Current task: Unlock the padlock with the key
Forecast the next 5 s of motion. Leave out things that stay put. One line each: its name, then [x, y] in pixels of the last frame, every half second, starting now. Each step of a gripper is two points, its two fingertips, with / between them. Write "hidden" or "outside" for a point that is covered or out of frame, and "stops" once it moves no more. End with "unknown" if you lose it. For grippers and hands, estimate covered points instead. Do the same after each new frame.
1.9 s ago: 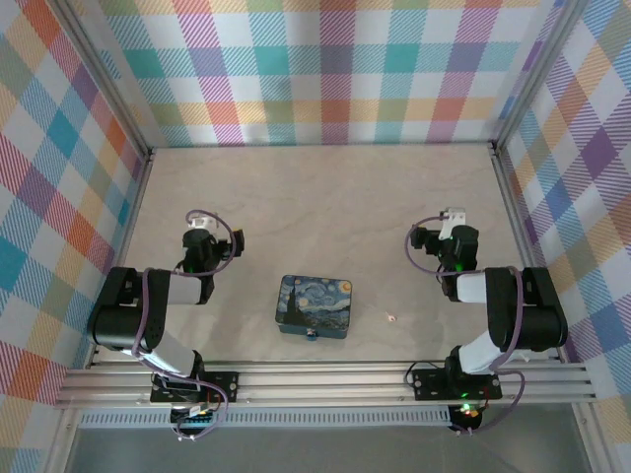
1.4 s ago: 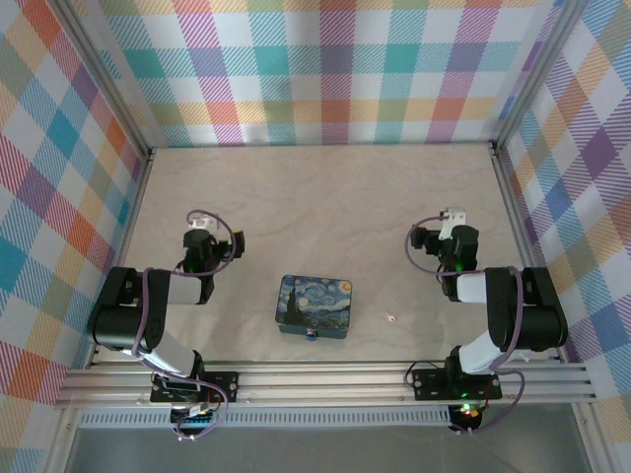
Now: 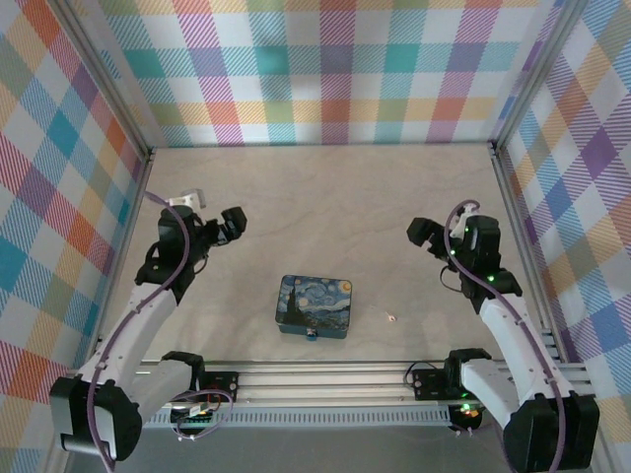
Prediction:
Starry Night tin box: [314, 305] [314, 305] [314, 305] [314, 304] [314, 303] [318, 294] [320, 271] [318, 257] stops
small blue padlock: [312, 335] [312, 335] [312, 335] [312, 334] [312, 333] [318, 323] [319, 299] [317, 284] stops
robot's left gripper: [207, 222]/[238, 212] [251, 253]/[285, 254] [304, 272]/[340, 285] [306, 286]/[337, 293] [303, 289]/[331, 294] [309, 278]/[335, 284] [311, 253]/[336, 259] [309, 236]/[336, 242] [291, 248]/[322, 249] [267, 264]/[298, 259] [264, 264]/[295, 258]
robot's right gripper: [414, 224]/[441, 237] [408, 245]/[437, 257] [407, 250]/[438, 261] [408, 251]/[439, 262] [409, 251]/[440, 263] [409, 253]/[440, 264] [407, 258]/[438, 270] [387, 276]/[417, 283] [385, 300]/[411, 305] [385, 313]/[404, 316] [385, 316]/[400, 318]

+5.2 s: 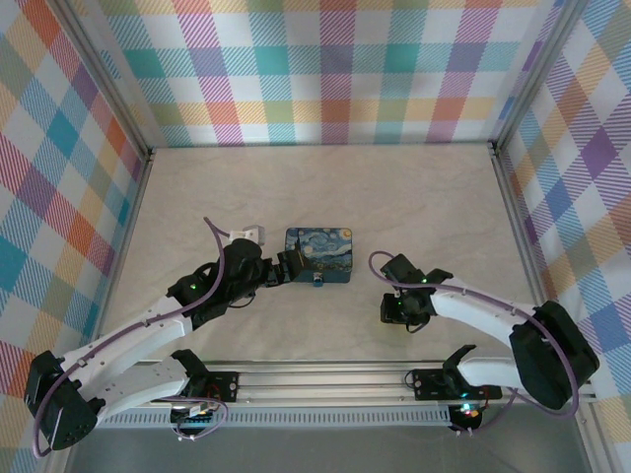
robot's left gripper: [264, 264]/[295, 258] [264, 265]/[296, 259] [263, 267]/[296, 261] [267, 271]/[299, 264] [267, 272]/[299, 265] [267, 272]/[299, 265] [267, 272]/[299, 265] [275, 268]/[305, 261] [312, 257]/[325, 259] [337, 268]/[345, 272] [343, 268]/[345, 269]
robot's right gripper: [386, 317]/[399, 318] [392, 318]/[398, 318] [391, 316]/[392, 316] [380, 306]/[382, 306] [373, 312]/[380, 312] [374, 315]/[383, 314] [378, 316]/[380, 316] [373, 303]/[373, 303] [349, 282]/[349, 282] [341, 276]/[341, 276] [340, 276]/[340, 276]

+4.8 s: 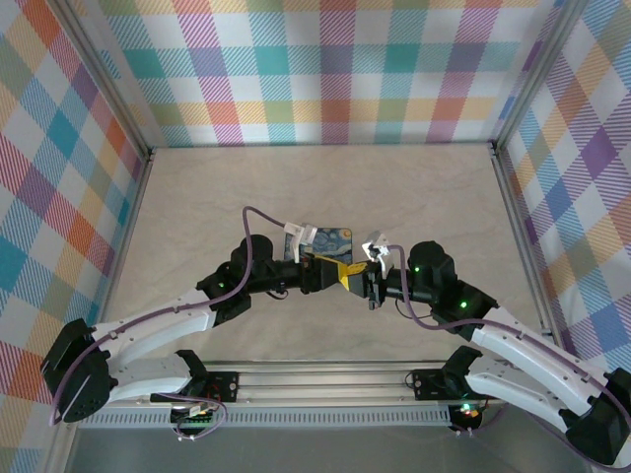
robot's left gripper: [342, 267]/[347, 270] [344, 266]/[344, 266] [343, 264]/[343, 264] [343, 263]/[343, 263] [342, 263]/[342, 263] [339, 265]/[339, 265] [320, 258]/[333, 264] [298, 268]/[320, 272] [291, 278]/[320, 281] [289, 285]/[319, 286] [295, 283]/[324, 284]
robot's right gripper: [340, 276]/[340, 275] [339, 277]/[342, 273] [341, 283]/[348, 272] [337, 281]/[340, 276] [338, 278]/[338, 278] [342, 279]/[342, 278] [346, 283]/[346, 283] [349, 274]/[349, 274] [335, 254]/[335, 254] [327, 250]/[327, 250] [328, 250]/[328, 250]

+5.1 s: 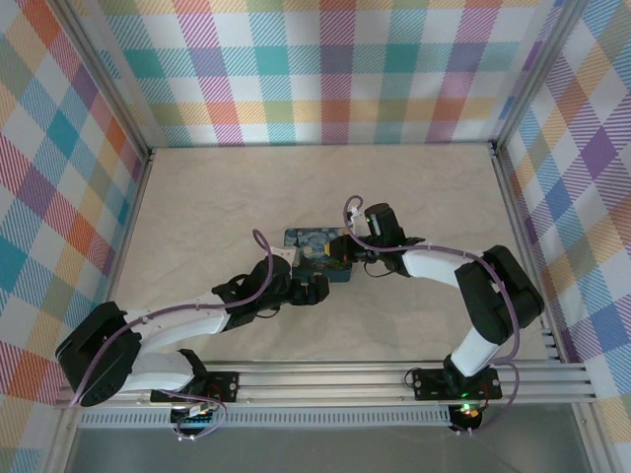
Starry Night tin box: [317, 255] [317, 255] [318, 255] [320, 254] [320, 253] [321, 253] [321, 252] [324, 254] [331, 255] stops
small silver key: hidden hidden hidden hidden hidden hidden hidden hidden [354, 287] [352, 298] [350, 303]
robot's left gripper: [296, 282]/[325, 283] [296, 284]/[324, 286] [305, 281]/[330, 284] [310, 280]/[328, 281] [313, 280]/[326, 280] [315, 280]/[326, 281] [316, 280]/[324, 280] [318, 278]/[325, 278] [325, 281]/[332, 280] [328, 282]/[334, 280] [330, 281]/[336, 280]
robot's right gripper: [328, 250]/[328, 250] [328, 250]/[328, 250] [328, 250]/[329, 250] [329, 250]/[329, 250] [329, 250]/[329, 250] [329, 250]/[329, 250] [330, 251]/[330, 251] [340, 247]/[340, 247] [357, 275]/[358, 275] [355, 303]/[356, 303] [350, 305]/[350, 305]

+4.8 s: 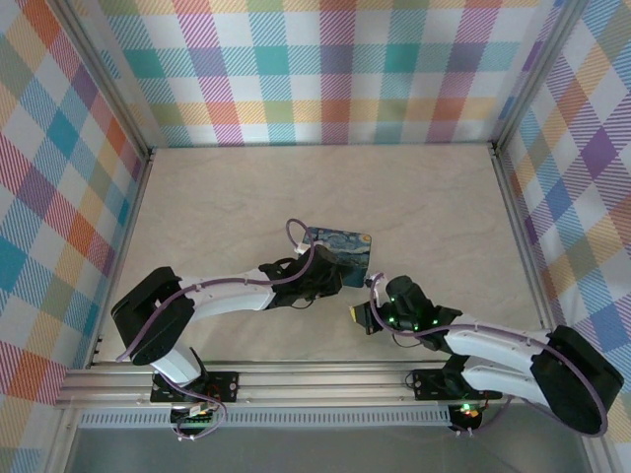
small silver key: [349, 306] [350, 298] [347, 291] [342, 287] [342, 286] [341, 286] [337, 287] [336, 285] stops
robot's right gripper: [353, 311]/[353, 310] [352, 298]/[352, 298] [349, 297]/[349, 297] [343, 294]/[343, 294] [344, 294]/[344, 294] [345, 293]/[345, 293] [343, 297]/[343, 297] [341, 293]/[341, 293] stops

